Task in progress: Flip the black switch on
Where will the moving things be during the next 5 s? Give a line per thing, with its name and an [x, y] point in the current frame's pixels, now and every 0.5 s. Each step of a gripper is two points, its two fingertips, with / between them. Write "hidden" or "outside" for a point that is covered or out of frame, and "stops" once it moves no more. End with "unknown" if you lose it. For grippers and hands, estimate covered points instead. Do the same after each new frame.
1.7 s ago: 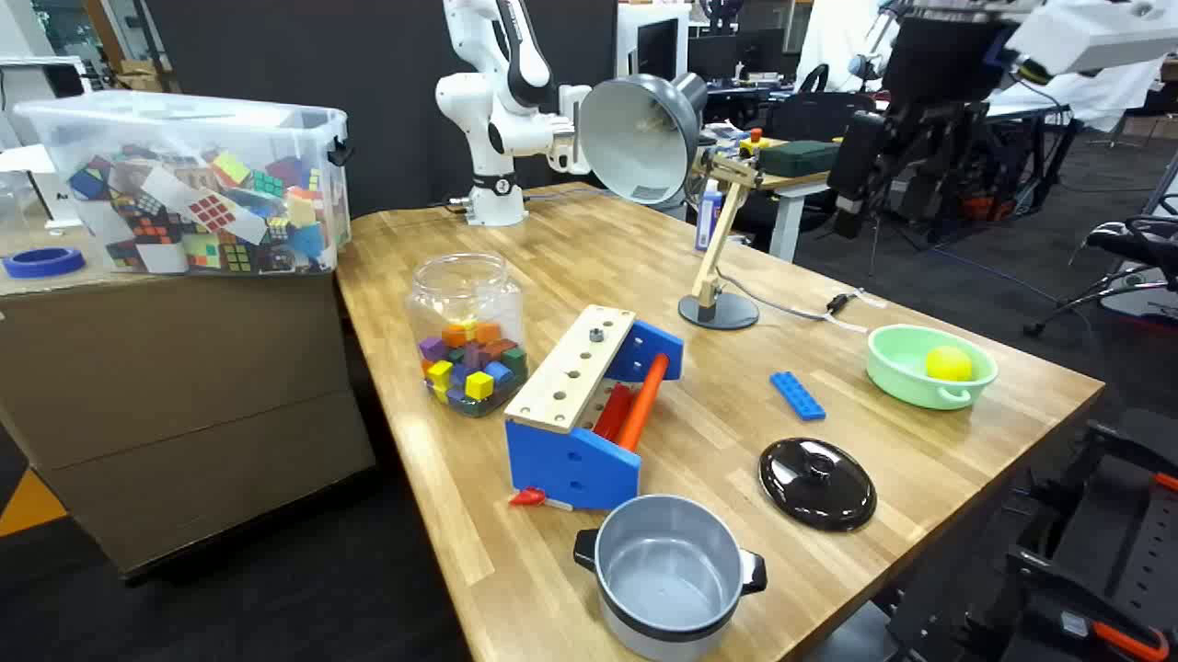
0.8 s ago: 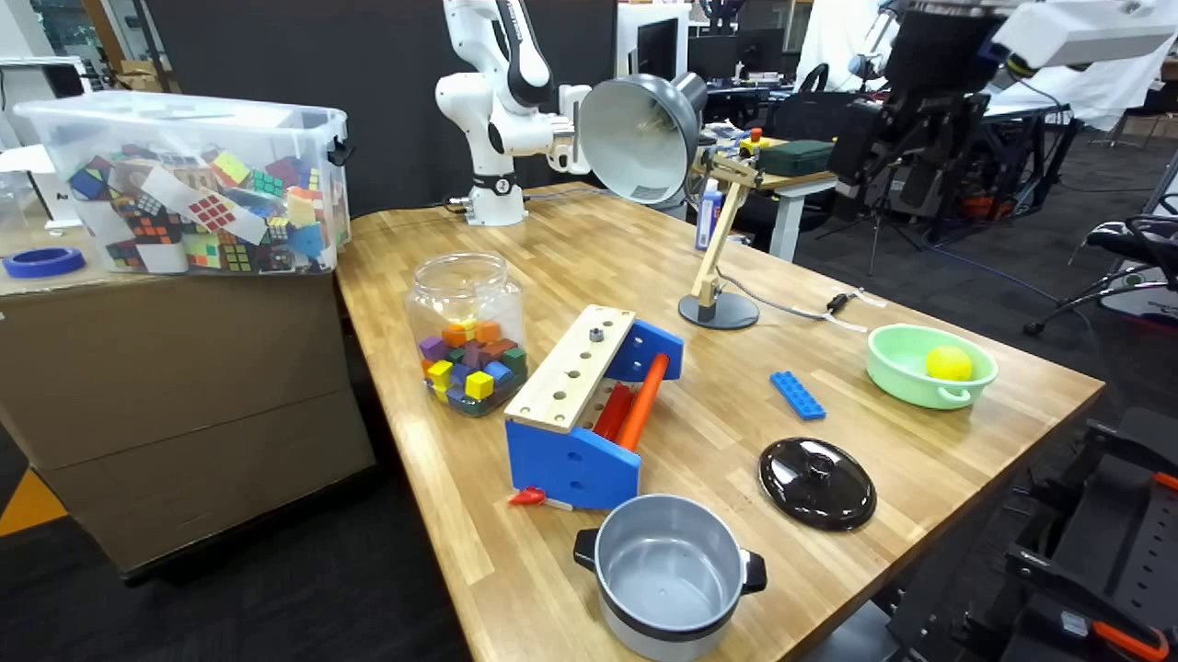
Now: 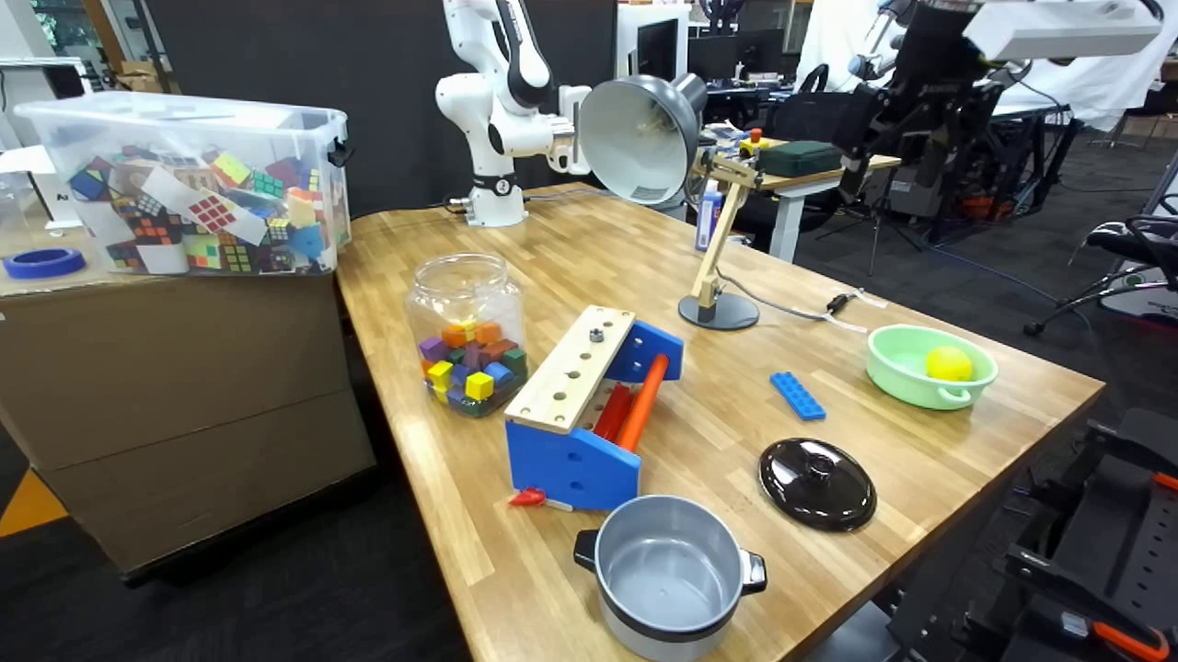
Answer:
gripper: [916, 180]/[849, 188] [909, 178]/[844, 187] [896, 161]/[835, 167] [891, 162]/[831, 167] [885, 171]/[824, 176] [890, 182]/[833, 189] [887, 198]/[835, 205] [885, 197]/[833, 205] [857, 217]/[809, 226] [847, 230]/[809, 247] [845, 232]/[807, 248]

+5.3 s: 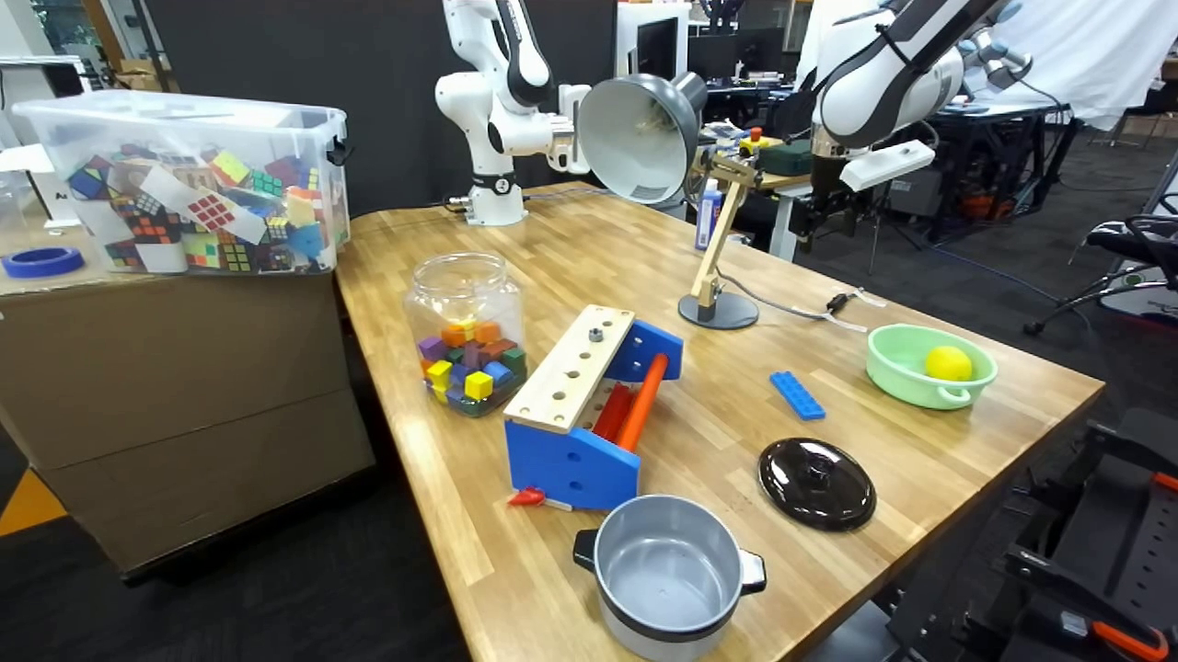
gripper: [845, 234]/[807, 250] [844, 244]/[813, 258] [836, 269]/[825, 274] [829, 271]/[828, 272] [830, 279]/[830, 279] [833, 286]/[833, 286] [835, 292]/[834, 292] [836, 296]/[836, 296] [835, 299]/[835, 299] [824, 294]/[824, 295] [823, 264]/[822, 264]

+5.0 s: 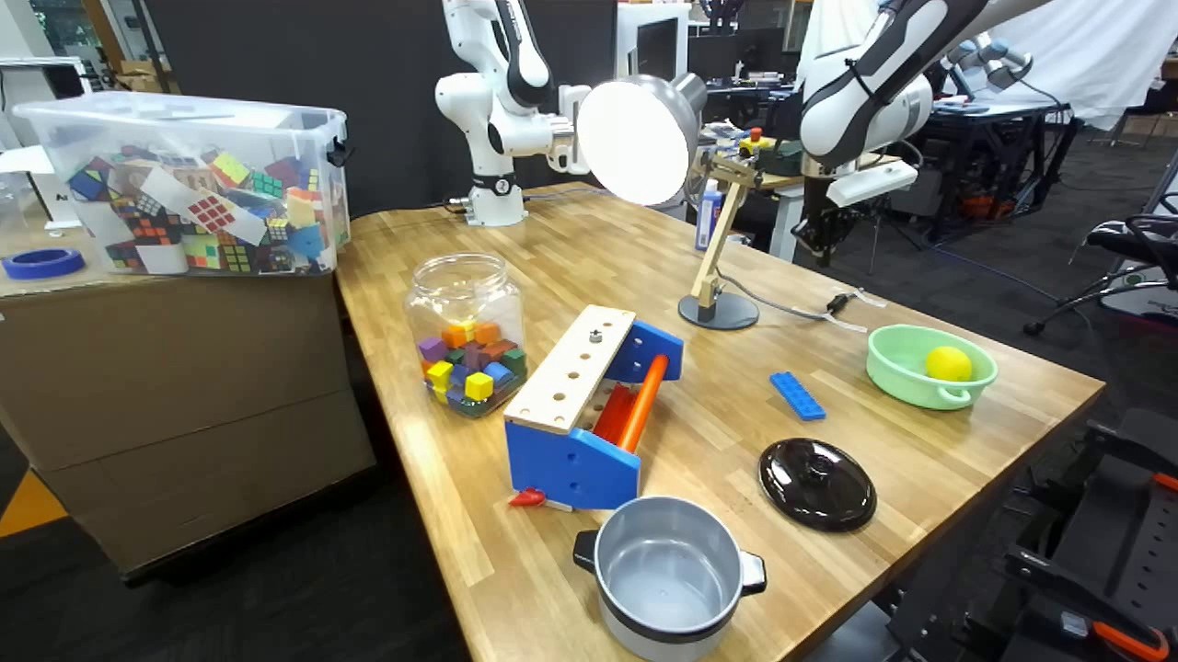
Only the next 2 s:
gripper: [823, 264]/[822, 264] [834, 226]/[833, 226] [848, 201]/[847, 202] [871, 190]/[871, 190] [889, 198]/[876, 199]

